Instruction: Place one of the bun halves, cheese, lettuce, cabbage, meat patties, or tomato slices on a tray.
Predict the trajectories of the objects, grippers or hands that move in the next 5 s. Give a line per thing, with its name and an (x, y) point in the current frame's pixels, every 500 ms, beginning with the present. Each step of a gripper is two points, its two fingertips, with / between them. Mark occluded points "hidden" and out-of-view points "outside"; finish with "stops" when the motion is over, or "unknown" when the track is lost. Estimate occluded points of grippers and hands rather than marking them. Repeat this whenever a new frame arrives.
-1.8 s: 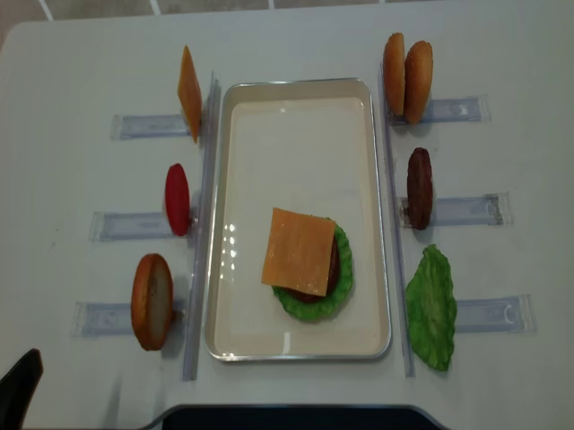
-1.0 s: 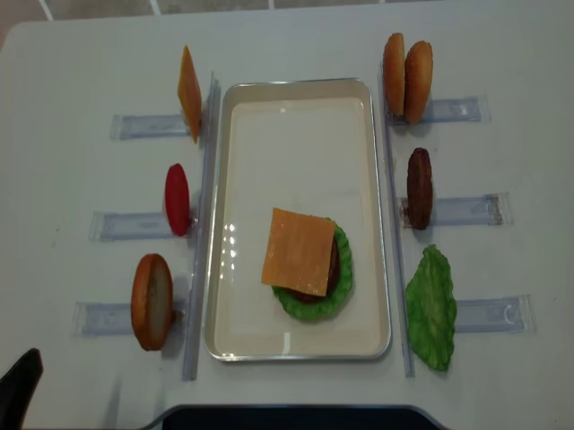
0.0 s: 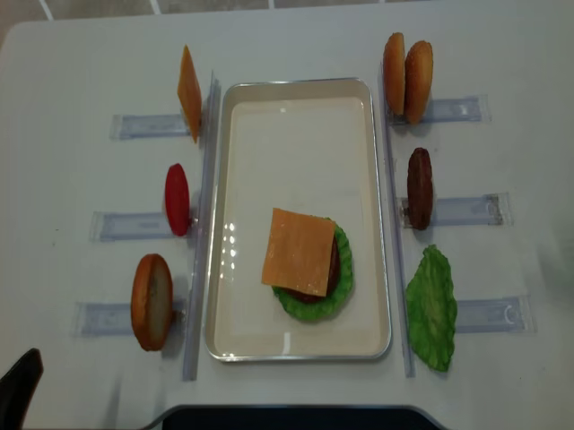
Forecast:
right gripper: outside outside outside outside outside outside (386, 9)/(427, 8) (379, 34)/(418, 33) (376, 49)/(414, 47) (374, 62)/(411, 59) (375, 65)/(411, 60)

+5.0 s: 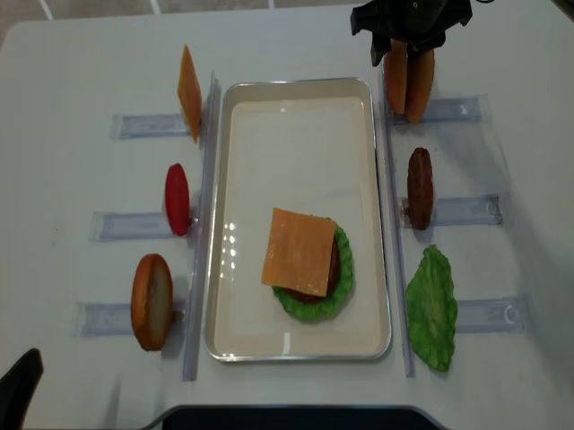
sesame top bun half: (396, 73) (396, 74) (399, 68) (400, 68) (390, 71) (371, 70) (351, 104) (326, 163) (306, 211) (302, 222) (299, 231)
right gripper: (375, 65)/(411, 60) (387, 65)/(410, 59) (389, 59)/(413, 53) (391, 57)/(415, 52) (380, 55)/(405, 52) (362, 51)/(387, 54) (345, 84)/(368, 93) (323, 144)/(344, 153) (305, 192)/(323, 202) (300, 203)/(319, 213) (297, 211)/(316, 221)

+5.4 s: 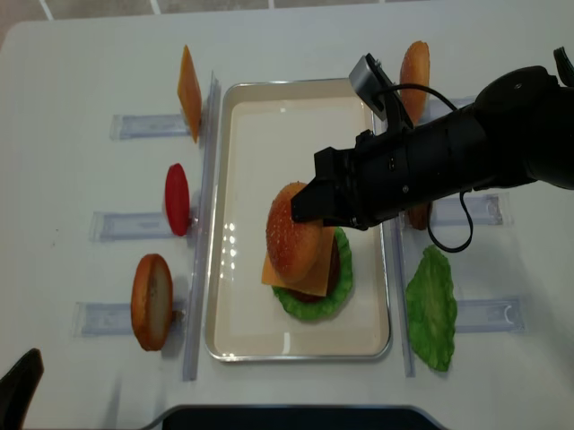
sesame top bun half: (294, 232) (292, 238) (290, 245) (289, 250) (289, 250) (289, 250) (289, 251) (294, 254) (298, 252) stops
right gripper: (292, 211)/(311, 221) (289, 218)/(308, 228) (286, 225)/(306, 235) (286, 230)/(306, 239) (286, 230)/(306, 239) (285, 229)/(307, 240) (284, 228)/(309, 242) (282, 223)/(317, 244) (285, 214)/(321, 233) (299, 201)/(335, 217) (319, 163)/(357, 173)

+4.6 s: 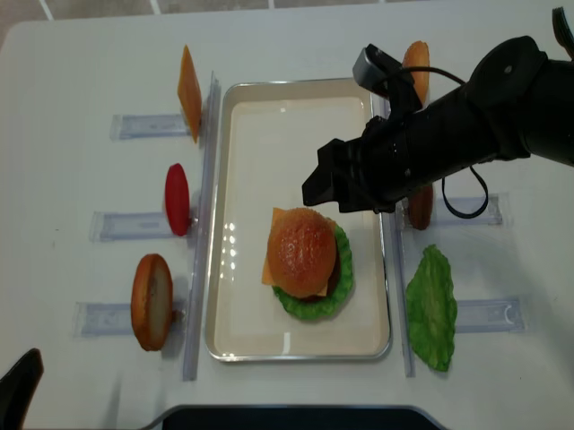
right gripper: (303, 196)/(339, 211) (327, 150)/(366, 159) (396, 123)/(439, 132) (475, 124)/(519, 134) (519, 135)/(558, 145) (546, 144)/(572, 153) (564, 166)/(572, 176) (572, 194)/(572, 204) outside outside outside

